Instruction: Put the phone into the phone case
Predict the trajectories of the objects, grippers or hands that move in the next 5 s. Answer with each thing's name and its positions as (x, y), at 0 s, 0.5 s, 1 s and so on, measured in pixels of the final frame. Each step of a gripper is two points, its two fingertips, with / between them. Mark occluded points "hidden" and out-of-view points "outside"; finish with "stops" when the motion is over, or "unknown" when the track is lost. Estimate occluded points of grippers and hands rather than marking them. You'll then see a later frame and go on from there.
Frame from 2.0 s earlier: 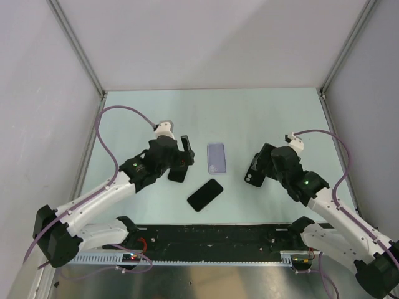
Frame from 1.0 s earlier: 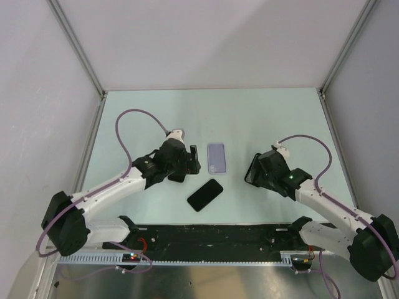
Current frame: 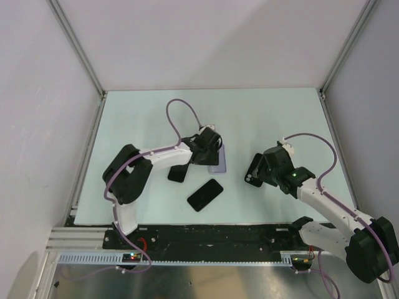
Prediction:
robot's left gripper: (206, 162)/(217, 162) (209, 161)/(211, 161) (216, 152)/(216, 152) (210, 149)/(216, 157) (189, 158)/(201, 159) (182, 163)/(194, 160) (178, 165)/(193, 160) (185, 172)/(205, 174) (196, 186)/(214, 195) (198, 186)/(215, 198) (204, 187)/(216, 198)
robot's right gripper: (254, 172)/(264, 177) (253, 172)/(263, 176) (252, 167)/(262, 171) (238, 145)/(248, 148) (230, 149)/(238, 149) (233, 153)/(234, 153) (236, 158)/(236, 158) (228, 153)/(244, 161) (240, 142)/(256, 151) (239, 149)/(256, 157) (231, 162)/(247, 167)

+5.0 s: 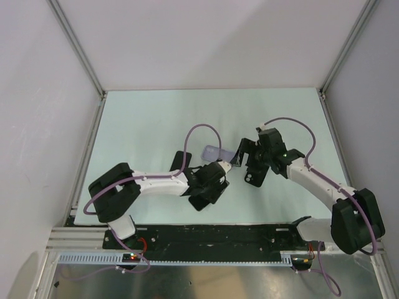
lavender phone case: (219, 156) (219, 156) (219, 156) (219, 156) (220, 156) (221, 156) (221, 156) (219, 156) (220, 156) (220, 156) (217, 167)
black phone: (207, 195) (213, 196) (214, 195) (214, 194) (214, 194) (214, 193) (219, 186) (233, 165) (245, 158) (252, 153) (242, 160)
robot's left gripper: (204, 187)/(216, 198) (212, 188)/(222, 200) (213, 187)/(222, 199) (213, 184)/(223, 197) (213, 184)/(223, 196) (213, 184)/(223, 196) (207, 164)/(222, 176) (192, 140)/(205, 140) (197, 145)/(206, 145) (200, 152)/(206, 153) (203, 154)/(203, 154)
robot's right gripper: (231, 163)/(247, 169) (232, 173)/(245, 179) (230, 176)/(239, 183) (225, 180)/(232, 185) (221, 183)/(224, 185) (222, 184)/(223, 185) (224, 183)/(224, 183) (245, 163)/(245, 163) (257, 158)/(257, 158) (264, 154)/(264, 154) (264, 153)/(264, 153)

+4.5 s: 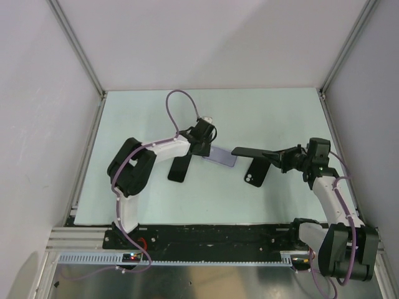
lavender phone case: (220, 156) (217, 167) (214, 177) (215, 183) (216, 182) (216, 182) (214, 181) (214, 181) (214, 181) (215, 183) (218, 185)
black phone: (252, 153) (242, 160) (232, 166) (225, 176) (221, 179) (216, 179) (215, 179) (214, 179) (214, 179) (215, 181) (218, 185)
robot's left gripper: (200, 152)/(207, 153) (203, 154)/(203, 154) (195, 178)/(195, 178) (198, 185)/(198, 185) (198, 186)/(198, 186) (198, 186)/(198, 186) (194, 185)/(198, 185) (193, 179)/(193, 179) (194, 179)/(194, 179) (195, 178)/(195, 178) (198, 178)/(198, 178)
robot's right gripper: (264, 154)/(264, 154) (264, 153)/(264, 153) (242, 160)/(242, 160) (234, 174)/(234, 174) (231, 175)/(231, 175) (226, 176)/(226, 176) (225, 176)/(225, 176) (224, 177)/(224, 177) (224, 176)/(224, 176) (224, 177)/(224, 177) (227, 184)/(231, 186)

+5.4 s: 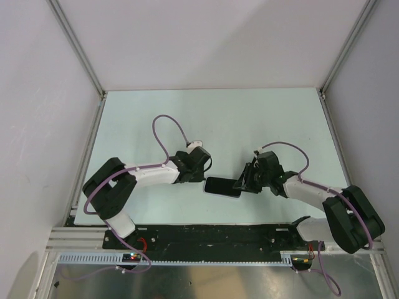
robot's left gripper: (200, 177)/(200, 177) (200, 177)/(200, 177) (201, 177)/(201, 177) (202, 178)/(202, 178) (203, 179)/(203, 179) (201, 183)/(203, 183) (203, 187)/(206, 187) stops
robot's right gripper: (234, 186)/(239, 188) (237, 184)/(246, 186) (244, 184)/(248, 185) (244, 189)/(246, 189) (243, 190)/(243, 190) (242, 190)/(242, 190) (241, 190)/(242, 190) (240, 190)/(242, 190) (241, 190)/(241, 190) (241, 192)/(241, 192) (238, 193)/(239, 193)

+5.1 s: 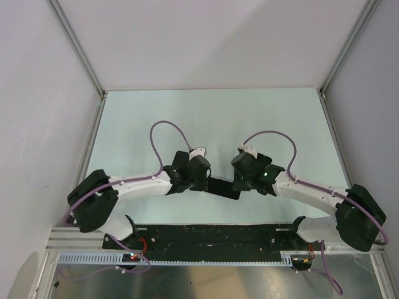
robot's left gripper: (204, 185)/(207, 185) (210, 195)/(210, 195) (211, 201)/(211, 201) (207, 180)/(207, 180) (202, 183)/(202, 183) (204, 184)/(204, 184) (203, 186)/(203, 186) (204, 185)/(204, 185) (205, 183)/(205, 183) (201, 183)/(210, 183) (207, 185)/(228, 184)
robot's right gripper: (234, 185)/(236, 185) (232, 177)/(234, 177) (233, 181)/(234, 181) (231, 195)/(232, 195) (228, 193)/(232, 193) (227, 200)/(230, 200) (226, 201)/(229, 201) (231, 188)/(235, 188) (227, 180)/(230, 180) (224, 179)/(229, 179) (246, 152)/(261, 156)

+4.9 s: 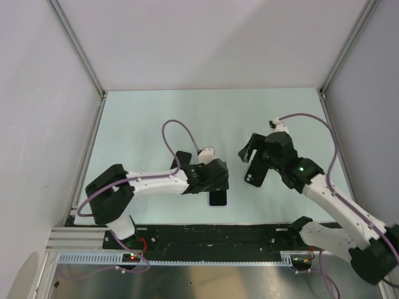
lavender phone case: (218, 189) (219, 190) (220, 183) (218, 157) (216, 148) stops
black phone: (218, 189) (219, 190) (220, 183) (218, 156) (216, 148) stops
black phone case: (258, 170) (258, 170) (258, 170) (258, 170) (258, 170) (258, 170) (258, 170) (256, 171) (246, 176) (229, 183) (224, 186)
robot's left gripper: (204, 185)/(225, 183) (210, 189)/(231, 189) (212, 188)/(228, 188) (208, 158)/(224, 159) (207, 145)/(222, 147) (206, 142)/(226, 144) (238, 157)/(251, 160) (244, 171)/(252, 173) (244, 174)/(244, 174) (219, 175)/(219, 175) (213, 179)/(213, 179)
robot's right gripper: (240, 153)/(255, 157) (253, 159)/(268, 164) (254, 163)/(269, 167) (255, 162)/(270, 167) (257, 162)/(272, 166) (256, 162)/(271, 167) (271, 155)/(287, 162) (272, 158)/(287, 164) (270, 158)/(286, 165) (262, 153)/(276, 160) (246, 163)/(260, 168)

